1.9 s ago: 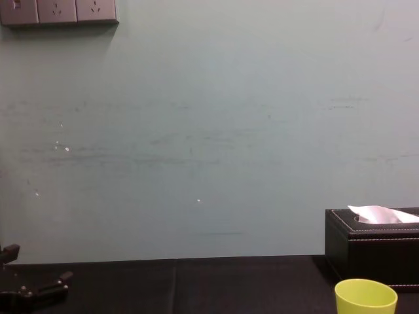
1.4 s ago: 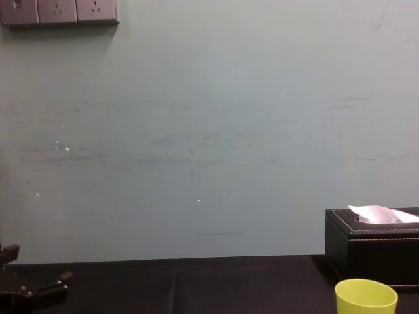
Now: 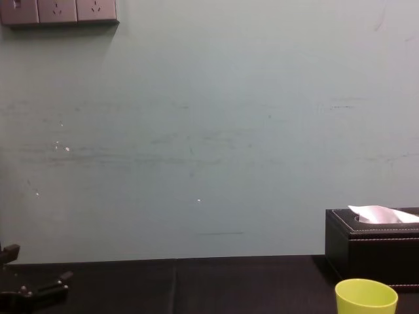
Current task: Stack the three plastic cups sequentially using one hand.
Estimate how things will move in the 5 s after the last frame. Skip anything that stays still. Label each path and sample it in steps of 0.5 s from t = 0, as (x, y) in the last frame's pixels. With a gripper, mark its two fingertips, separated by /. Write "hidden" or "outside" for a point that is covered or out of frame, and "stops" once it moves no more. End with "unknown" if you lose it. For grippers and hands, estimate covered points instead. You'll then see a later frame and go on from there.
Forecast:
purple plastic cup: hidden hidden hidden hidden hidden hidden hidden hidden (389, 292) (350, 280) (289, 268)
right gripper: outside outside outside outside outside outside outside outside (388, 313)/(396, 288) (341, 293)/(353, 266) (274, 272)/(291, 244)

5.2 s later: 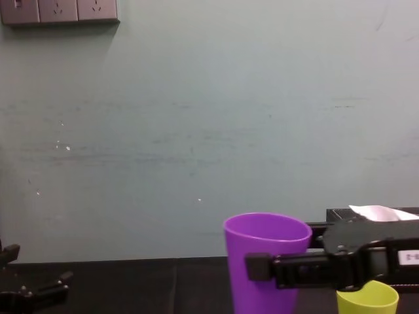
purple plastic cup: (266, 264) (236, 268) (226, 274) (224, 277) (222, 279) (220, 282) (217, 286) (215, 290) (216, 306) hidden (221, 311)
right gripper: (250, 267)/(270, 239) (219, 273)/(240, 244) (208, 283)/(229, 253) (206, 286)/(227, 256) (204, 290)/(225, 260) (203, 294)/(224, 264) (200, 303)/(222, 272) (198, 311)/(220, 280) (195, 313)/(228, 275) (194, 313)/(230, 273) (227, 290)/(259, 253)

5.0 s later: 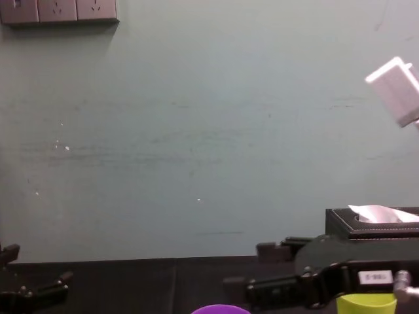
yellow-green plastic cup: (367, 300) (367, 300) (367, 300) (367, 300) (367, 300) (367, 300) (365, 299) (362, 299) (360, 298) stops
right gripper: (227, 290)/(259, 253) (309, 272)/(337, 237) outside outside outside (380, 313)/(400, 307) (366, 313)/(389, 305) (350, 313)/(374, 302) (339, 313)/(363, 299) (335, 313)/(356, 299) (335, 313)/(352, 300)

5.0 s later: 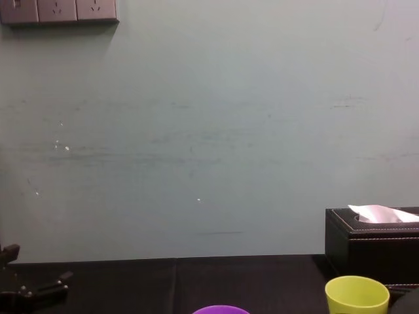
yellow-green plastic cup: (357, 298) (357, 298) (362, 293) (354, 266) (332, 236) (289, 236) (258, 250) (242, 261) (231, 269) (227, 275) (225, 282)
right gripper: (335, 313)/(352, 300) (336, 313)/(352, 300) (344, 312)/(359, 288) (336, 270)/(352, 248) (313, 235)/(330, 213) (271, 234)/(290, 211) (238, 248)/(259, 223) (221, 265)/(243, 239) (209, 277)/(232, 249) (205, 284)/(227, 256) (203, 291)/(228, 261)

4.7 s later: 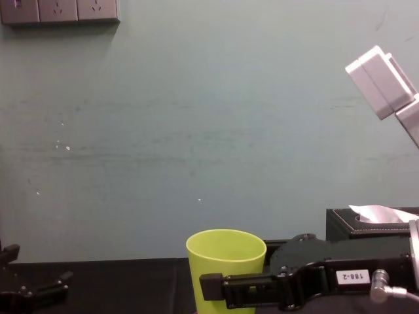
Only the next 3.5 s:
yellow-green plastic cup: (226, 277) (224, 286) (222, 295) (220, 305) stops
right gripper: (204, 287)/(226, 258) (203, 294)/(229, 262) (202, 301)/(232, 266) (202, 308)/(235, 270) (221, 292)/(256, 256) (241, 277)/(278, 243) (312, 284)/(347, 252) (356, 303)/(390, 273)

